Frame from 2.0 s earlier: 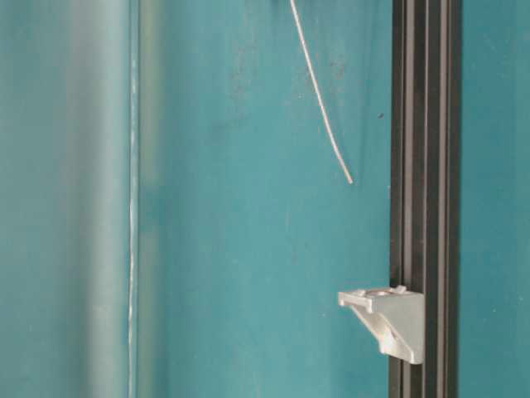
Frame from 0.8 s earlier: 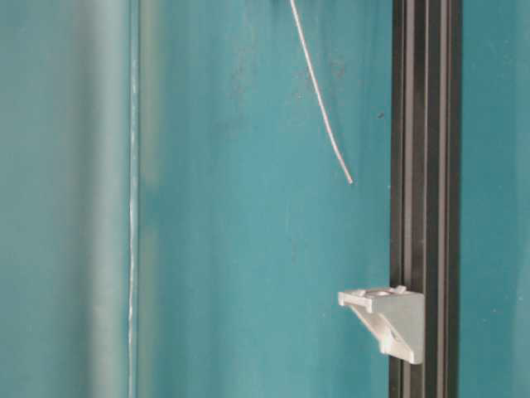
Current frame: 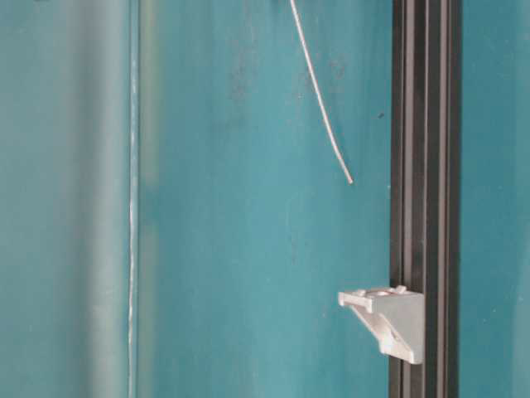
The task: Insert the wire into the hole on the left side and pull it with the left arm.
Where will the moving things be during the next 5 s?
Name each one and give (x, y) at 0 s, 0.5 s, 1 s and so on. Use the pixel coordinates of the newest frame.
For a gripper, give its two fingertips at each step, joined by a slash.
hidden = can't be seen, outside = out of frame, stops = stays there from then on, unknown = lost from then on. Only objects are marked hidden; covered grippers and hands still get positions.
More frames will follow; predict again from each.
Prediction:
thin white wire: (318, 93) (318, 93) (318, 93) (318, 93) (318, 93) (318, 93) (316, 94) (312, 95) (296, 95) (235, 89) (171, 82)
right black gripper: outside (121, 44)/(149, 20) (179, 61)/(215, 37) (228, 85)/(272, 66) (258, 90)/(302, 73) (273, 94)/(318, 79) (283, 96)/(318, 84) (294, 94)/(314, 88) (289, 89)/(297, 87) (227, 71)/(234, 68) (161, 52)/(169, 48)

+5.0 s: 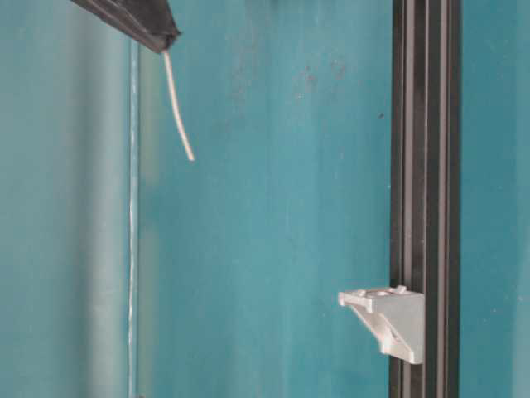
thin white wire: (171, 82) (191, 63) (188, 63) (304, 101) (336, 110) (369, 119) (388, 127) (386, 132) (389, 136) (392, 139) (390, 146)
right black gripper: (161, 52)/(169, 48) (181, 11)/(188, 7) outside (299, 62)/(309, 58) (331, 78)/(343, 75) (364, 95)/(376, 93) (383, 109)/(395, 107) (381, 119)/(393, 116) (384, 126)/(396, 123) (386, 129)/(398, 127) (384, 143)/(396, 140)
left black gripper: outside (131, 396)/(140, 396) (216, 395)/(227, 396) (260, 379)/(273, 383) (286, 366)/(299, 370) (312, 353)/(324, 358) (328, 344)/(341, 349) (331, 340)/(344, 346) (333, 339)/(346, 345) (336, 338)/(349, 344) (339, 337)/(353, 343)

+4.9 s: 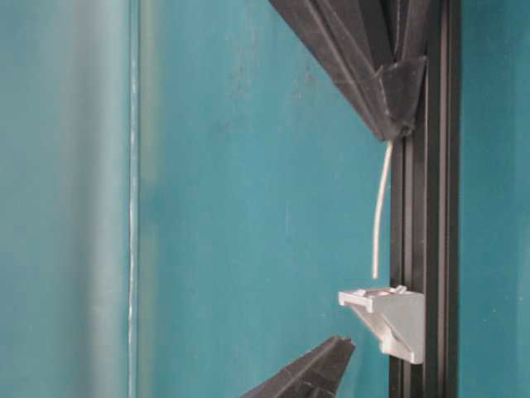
thin white wire: (390, 144) (392, 153) (390, 166) (392, 179) (393, 192) (395, 204) (395, 204) (395, 204) (392, 203) (384, 202) (376, 201)
right black gripper: (383, 140)/(396, 138) (384, 155)/(397, 154) (382, 179)/(393, 177) (381, 207)/(393, 207) (380, 236)/(392, 236) (379, 265)/(391, 265) (379, 267)/(391, 267) (379, 268)/(391, 268) (375, 265)/(392, 267) (363, 257)/(395, 266) (352, 249)/(398, 264)
left black gripper: (338, 337)/(352, 342) (342, 338)/(356, 345) (345, 338)/(359, 346) (346, 338)/(361, 345) (347, 338)/(362, 345) (349, 338)/(364, 345) (349, 333)/(364, 340) (357, 337)/(385, 356) (373, 350)/(413, 381) (381, 355)/(408, 373) (389, 360)/(403, 366)

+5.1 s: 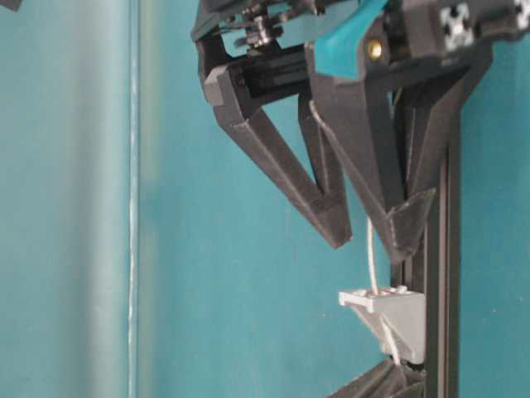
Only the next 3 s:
thin white wire: (370, 201) (388, 201) (414, 202) (425, 212) (425, 211) (428, 218) (428, 218)
right black gripper: (341, 244)/(399, 260) (336, 232)/(412, 245) (345, 227)/(422, 238) (349, 225)/(426, 237) (352, 225)/(429, 236) (350, 225)/(426, 237) (338, 227)/(413, 239)

